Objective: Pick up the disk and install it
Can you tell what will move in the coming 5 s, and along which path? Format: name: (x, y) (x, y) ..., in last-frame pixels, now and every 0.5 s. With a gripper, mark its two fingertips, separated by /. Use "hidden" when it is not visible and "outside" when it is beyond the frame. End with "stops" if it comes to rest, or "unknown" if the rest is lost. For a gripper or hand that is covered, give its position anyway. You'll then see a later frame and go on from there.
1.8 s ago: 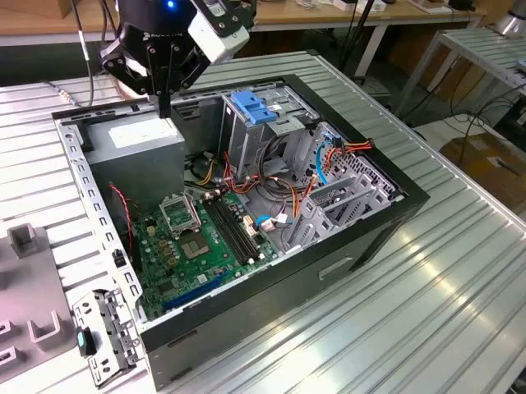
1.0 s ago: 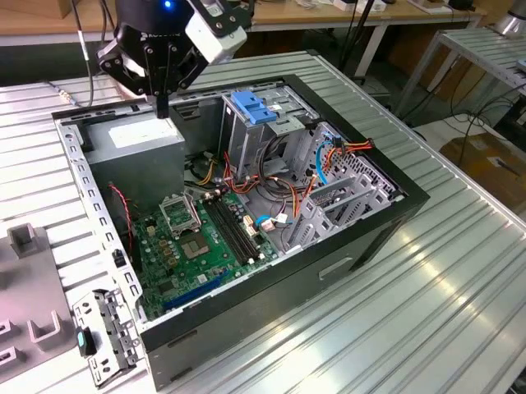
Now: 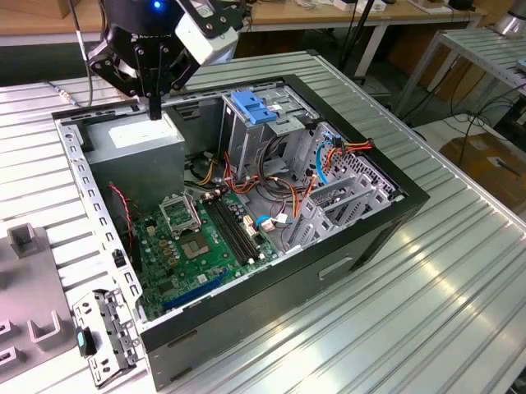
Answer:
gripper: (157, 120)/(157, 120) (155, 121)/(154, 121) (153, 121)/(152, 121) (151, 122)/(151, 122) (150, 122)/(150, 122) (150, 122)/(149, 122) (149, 122)/(149, 122) (144, 123)/(144, 123) (137, 125)/(136, 125) (130, 127)/(129, 127) (123, 128)/(123, 128)

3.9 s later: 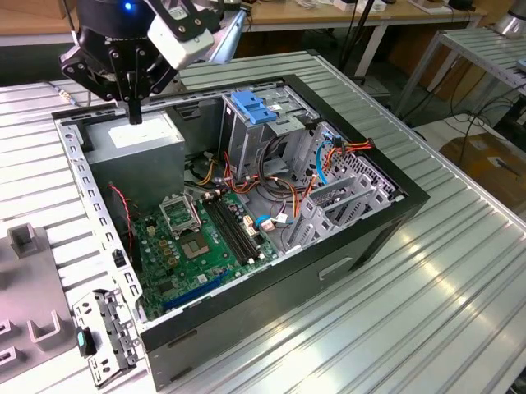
gripper: (139, 125)/(138, 125) (131, 126)/(130, 126) (124, 128)/(124, 128) (114, 130)/(113, 130) (101, 133)/(100, 133) (90, 136)/(89, 136) (75, 139)/(74, 139) (65, 141)/(65, 141) (56, 143)/(55, 143) (45, 146)/(45, 146) (32, 149)/(32, 149)

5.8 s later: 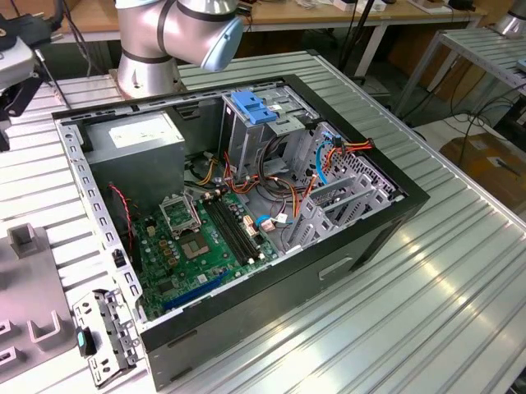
gripper: (6, 154)/(5, 154) outside outside outside outside outside outside outside outside outside outside

